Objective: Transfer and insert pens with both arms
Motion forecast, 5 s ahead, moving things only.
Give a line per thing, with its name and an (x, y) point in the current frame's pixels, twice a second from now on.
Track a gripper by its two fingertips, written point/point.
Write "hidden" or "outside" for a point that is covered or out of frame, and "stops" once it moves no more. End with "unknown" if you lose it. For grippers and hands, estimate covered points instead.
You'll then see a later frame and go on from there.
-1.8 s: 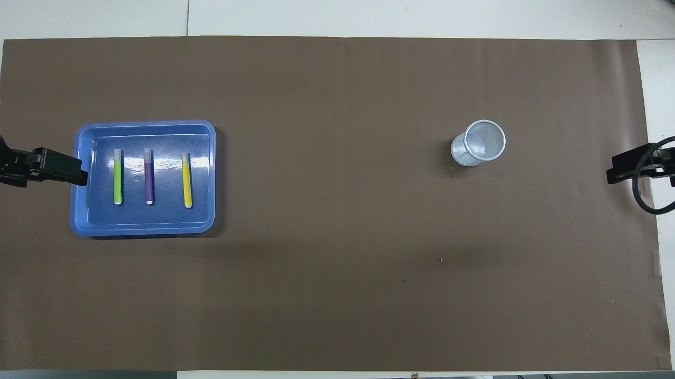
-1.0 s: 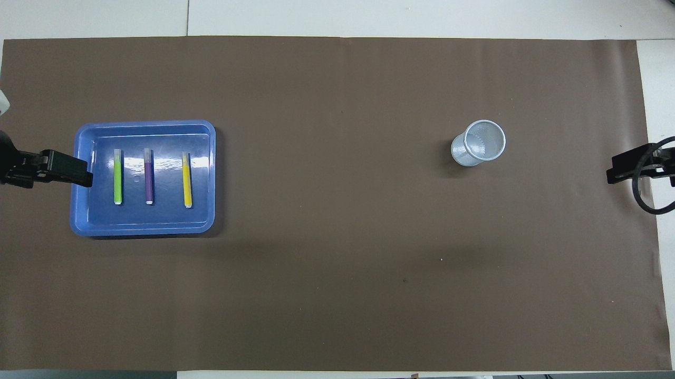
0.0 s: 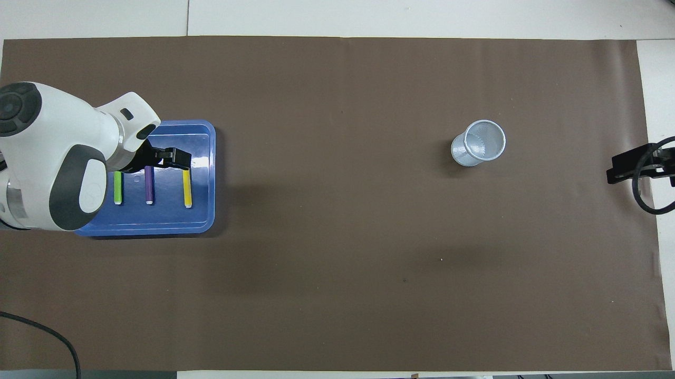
yellow pen: (187, 180) (187, 180) (187, 180) (184, 181) (174, 180) (179, 172) (237, 163) (304, 154) (355, 163) (372, 171) (377, 170)
robot's left gripper: (186, 163)/(145, 163) (188, 162)/(150, 162) (197, 166)/(162, 167) (187, 166)/(177, 166) (181, 166)/(174, 166) (169, 155)/(162, 157) (228, 147)/(224, 154) (292, 144)/(289, 152) (339, 154)/(338, 163) (355, 162)/(353, 171) (359, 161)/(358, 170)
robot's right gripper: (672, 180)/(612, 177) (672, 180)/(612, 177) (672, 180)/(612, 177) (672, 180)/(612, 177) (673, 185)/(613, 182) (627, 184)/(574, 182) (544, 181)/(510, 166) (470, 191)/(449, 166) (415, 193)/(395, 164) (414, 188)/(394, 161) (409, 188)/(390, 162)

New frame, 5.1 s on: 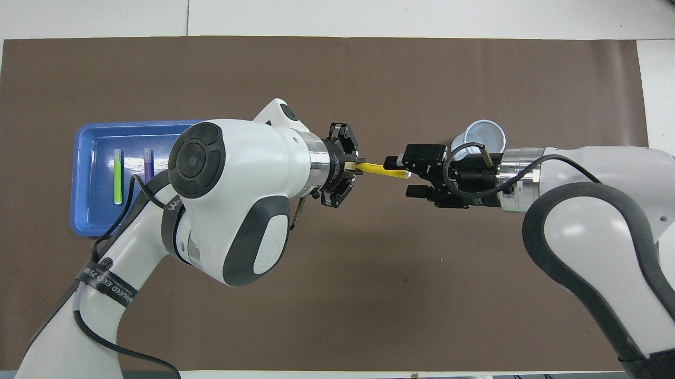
yellow pen: (378, 169) (378, 168) (378, 168) (378, 168) (377, 167) (376, 165) (376, 163) (451, 154) (494, 139) (502, 134) (487, 142)
robot's left gripper: (359, 160)/(358, 169) (359, 159)/(358, 168) (359, 159)/(358, 167) (359, 159)/(358, 168) (359, 159)/(358, 167) (357, 156)/(356, 165) (359, 148)/(355, 176) (340, 143)/(316, 183) (264, 144)/(230, 164) (187, 156)/(149, 159) (167, 164)/(131, 165)
robot's right gripper: (406, 190)/(386, 164) (399, 187)/(381, 166) (395, 179)/(383, 164) (397, 174)/(385, 158) (395, 174)/(384, 159) (391, 170)/(386, 164) (393, 168)/(388, 162) (468, 152)/(460, 151) (547, 128)/(537, 130) (522, 124)/(513, 127) (499, 137)/(491, 140)

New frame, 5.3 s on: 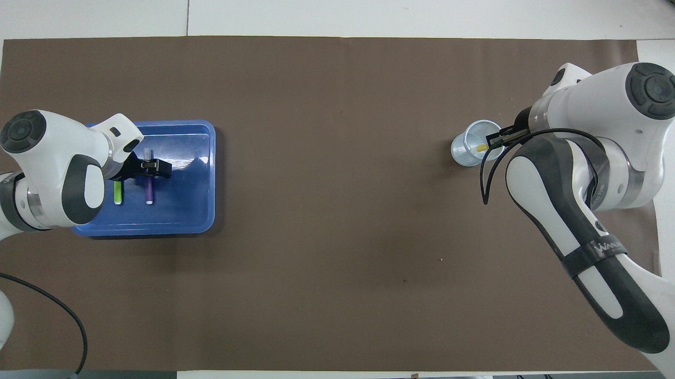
purple pen: (149, 177) (150, 177) (164, 176) (194, 170) (260, 152) (307, 139) (322, 140) stops
robot's left gripper: (167, 172)/(134, 173) (154, 169)/(145, 169) (155, 170)/(148, 172) (193, 157)/(188, 162) (257, 145)/(254, 153) (305, 130)/(305, 138) (316, 133)/(315, 142) stops
robot's right gripper: (502, 137)/(488, 142) (511, 120)/(480, 131) (458, 118)/(425, 118) (400, 131)/(369, 115) (371, 132)/(347, 105) (345, 151)/(323, 127) (344, 150)/(326, 130) (351, 143)/(335, 125) (349, 145)/(334, 126) (345, 140)/(340, 134) (345, 140)/(340, 134)

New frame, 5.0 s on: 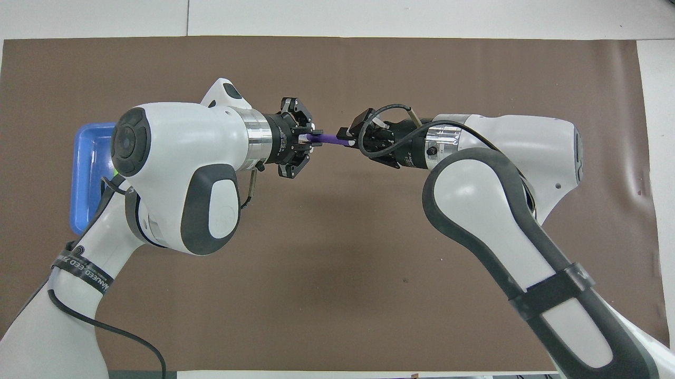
purple pen: (325, 139) (339, 146) (423, 141) (484, 130) (492, 134) (490, 142) (488, 141) (486, 136) hidden hidden (486, 134)
green pen: (118, 177) (118, 177) hidden hidden (118, 177) (118, 177) (119, 177) (121, 175) (160, 167) (213, 159) (269, 147)
robot's left gripper: (318, 131)/(317, 140) (320, 116)/(314, 160) (299, 129)/(276, 164) (212, 147)/(177, 159) (141, 163)/(103, 164) (131, 173)/(95, 175) (125, 177)/(113, 178) (123, 177)/(117, 177) (146, 167)/(139, 170) (216, 153)/(212, 160) (278, 141)/(276, 149)
robot's right gripper: (345, 140)/(340, 134) (356, 144)/(350, 139) (439, 135)/(431, 134) (505, 115)/(496, 119) (509, 118)/(500, 123) (511, 127)/(502, 132) (507, 121)/(475, 134) (461, 127)/(427, 124) (413, 128)/(381, 109) (379, 131)/(355, 102) (357, 149)/(338, 116)

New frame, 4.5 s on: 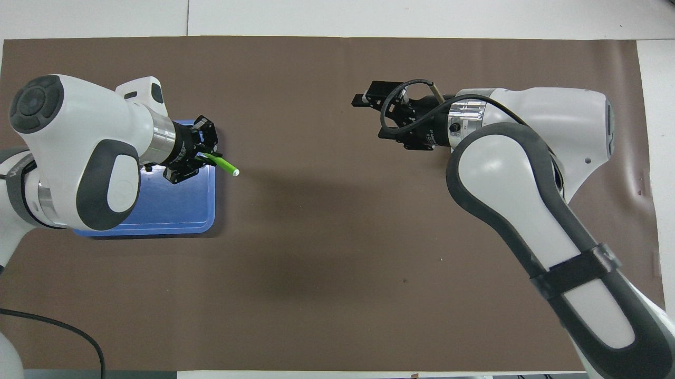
green pen: (215, 159) (272, 146) (305, 145) (318, 149) (320, 149) (325, 150) (391, 144) (487, 131) (488, 130) (488, 136) (484, 138)
robot's left gripper: (220, 153)/(216, 160) (280, 140)/(278, 148) (309, 138)/(308, 146) (321, 143)/(320, 152) (320, 141)/(319, 149) (321, 139)/(320, 154) (300, 119)/(282, 160) (226, 120)/(192, 143) (166, 126)/(126, 138) (126, 142)/(77, 150) (78, 147)/(23, 152)
robot's right gripper: (378, 132)/(355, 102) (356, 150)/(337, 118) (347, 159)/(329, 132) (342, 155)/(330, 137) (339, 152)/(334, 144) (338, 150)/(334, 144) (407, 141)/(401, 137) (506, 117)/(498, 119) (508, 114)/(500, 118) (506, 125)/(498, 128) (518, 120)/(490, 133)

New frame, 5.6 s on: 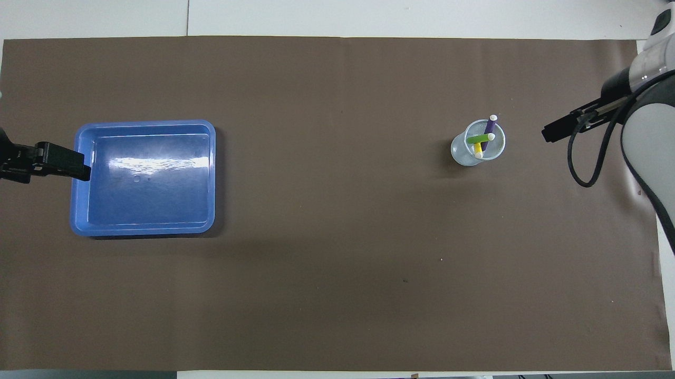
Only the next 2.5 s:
robot's right gripper: (592, 115)/(546, 135) (661, 140)/(604, 160) outside/(624, 168) outside/(624, 172) outside/(619, 172) outside/(626, 175)

